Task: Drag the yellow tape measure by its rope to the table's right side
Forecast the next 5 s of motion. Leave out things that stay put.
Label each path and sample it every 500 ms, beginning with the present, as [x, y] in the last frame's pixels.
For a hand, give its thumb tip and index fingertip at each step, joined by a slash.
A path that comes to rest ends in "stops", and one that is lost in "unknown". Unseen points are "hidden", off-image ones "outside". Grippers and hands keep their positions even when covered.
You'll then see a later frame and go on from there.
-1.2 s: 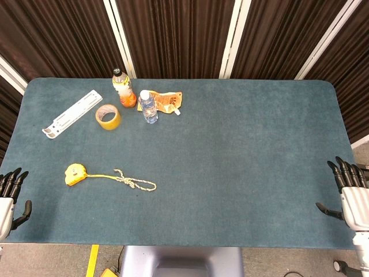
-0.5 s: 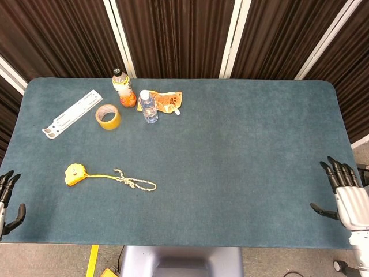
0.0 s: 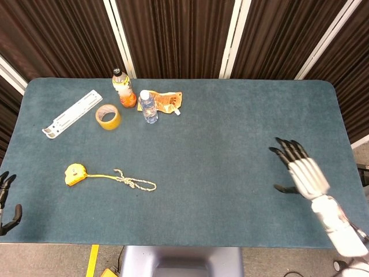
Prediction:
yellow tape measure: [76, 174] [76, 174] [76, 174] [76, 174] [76, 174] [76, 174] [76, 174] [78, 175] [81, 175] [94, 177] [110, 178]
knotted beige rope: [134, 182] [134, 182] [134, 182] [134, 182] [134, 182] [134, 182] [134, 182] [137, 185] [140, 185] [154, 181] [171, 177]
left robot hand: [18, 205]/[15, 175] [5, 206]/[0, 176] [3, 206]/[0, 177] [1, 207]/[0, 178] outside outside outside outside outside outside outside
right robot hand: [275, 186]/[270, 148] [222, 175]/[208, 144] [185, 178]/[170, 155] [168, 187]/[154, 170] [162, 194]/[150, 180] [159, 194]/[150, 185] [159, 194]/[152, 188] [159, 194]/[156, 191] [162, 194]/[161, 191] [177, 188]/[175, 185] [194, 181]/[192, 178]

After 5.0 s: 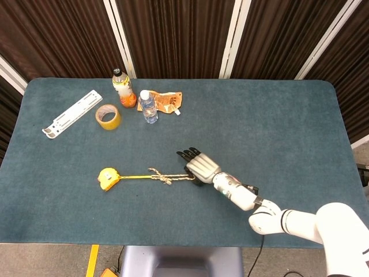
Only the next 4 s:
yellow tape measure: [110, 178] [136, 178] [171, 178] [206, 178] [236, 178] [248, 178] stops
knotted beige rope: [171, 177] [197, 173] [233, 174] [268, 173] [297, 172] [306, 173] stops
left robot hand: outside outside outside outside outside outside outside [2, 208]/[0, 179] [11, 210]/[9, 180]
right robot hand: [194, 181]/[192, 178] [221, 177]/[219, 173] [257, 179]/[256, 174] [294, 178]/[292, 173] [324, 177]/[323, 171] [317, 176]/[317, 150] [282, 175]/[282, 133] [287, 194]/[293, 150] [309, 210]/[318, 168]

